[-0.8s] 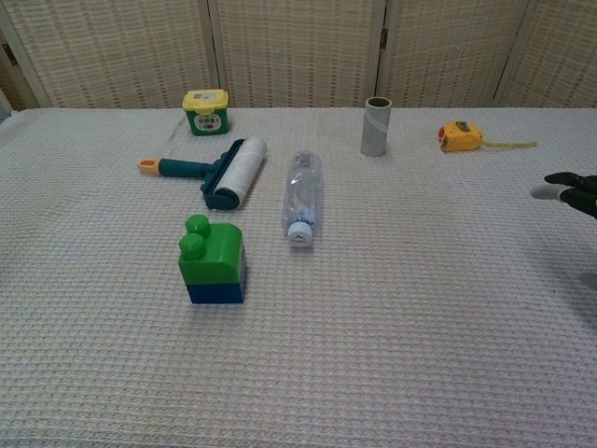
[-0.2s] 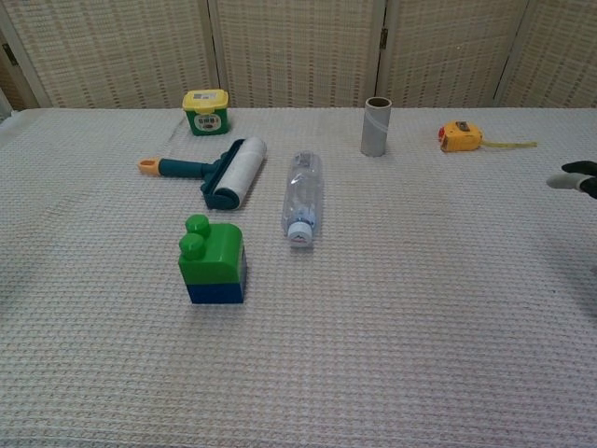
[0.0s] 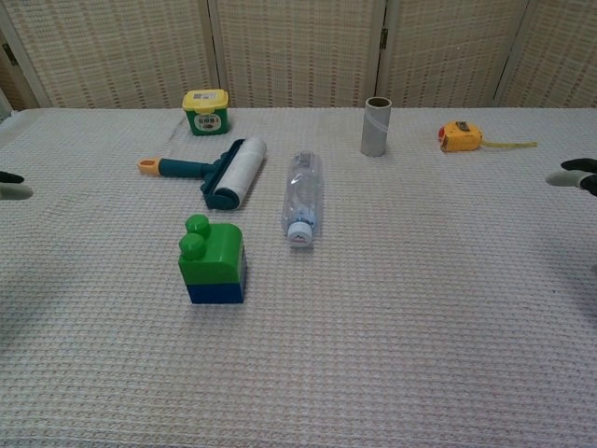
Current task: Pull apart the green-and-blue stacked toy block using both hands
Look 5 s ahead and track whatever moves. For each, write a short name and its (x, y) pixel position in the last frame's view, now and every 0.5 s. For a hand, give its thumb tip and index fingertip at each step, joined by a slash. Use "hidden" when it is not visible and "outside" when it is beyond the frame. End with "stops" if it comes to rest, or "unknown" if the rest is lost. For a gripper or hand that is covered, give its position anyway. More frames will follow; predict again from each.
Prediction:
green toy block: (213, 253) (213, 253) (213, 253) (213, 253) (213, 253) (213, 253) (213, 247) (192, 219) (158, 181) (149, 169) (173, 168)
blue toy block: (217, 277) (217, 277) (217, 277) (217, 277) (217, 277) (217, 277) (217, 273) (203, 248) (179, 213) (172, 203) (193, 200)
left robot hand: (0, 294)/(32, 192) (83, 282)/(125, 182) (149, 279)/(182, 176) (180, 276)/(199, 168) (194, 277)/(205, 170) (198, 281)/(206, 177) (200, 276)/(206, 185) (182, 252)/(181, 175) (149, 219)/(138, 147) (140, 208)/(129, 133) (165, 205)/(153, 130)
right robot hand: (592, 269)/(546, 179) (575, 267)/(526, 167) (571, 261)/(523, 155) (576, 254)/(529, 148) (580, 250)/(534, 144) (579, 251)/(533, 146) (576, 255)/(530, 151) (540, 268)/(495, 175) (460, 270)/(426, 194) (356, 228)/(337, 172) (306, 215)/(292, 161)

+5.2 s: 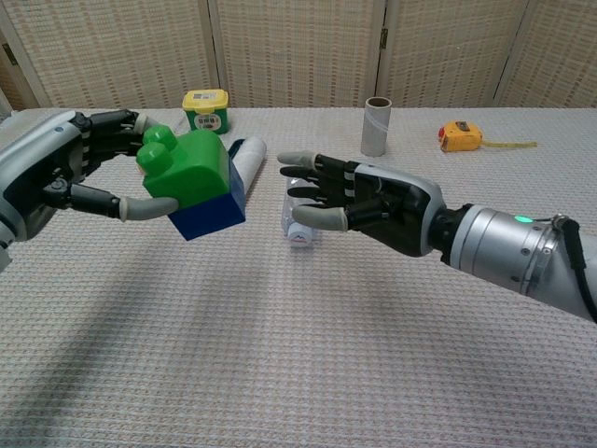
green toy block: (185, 168) (206, 168) (219, 173) (222, 174) (222, 157) (210, 149) (185, 190) (170, 240) (179, 264) (186, 269) (186, 269)
blue toy block: (204, 199) (224, 200) (238, 205) (240, 207) (250, 212) (262, 225) (296, 252) (346, 261) (370, 264) (360, 275) (352, 280)
left robot hand: (177, 204)/(165, 130) (199, 203)/(187, 131) (210, 210)/(200, 134) (213, 212)/(202, 136) (214, 194)/(200, 121) (204, 185)/(190, 115) (177, 222)/(170, 156) (159, 267)/(160, 207) (162, 281)/(172, 209) (169, 277)/(184, 186) (105, 262)/(137, 156)
right robot hand: (292, 213)/(278, 158) (266, 219)/(248, 162) (243, 232)/(238, 174) (240, 232)/(238, 175) (249, 241)/(249, 183) (263, 256)/(261, 196) (301, 284)/(289, 218) (355, 291)/(333, 226) (385, 293)/(349, 230) (400, 281)/(353, 210) (477, 258)/(425, 173)

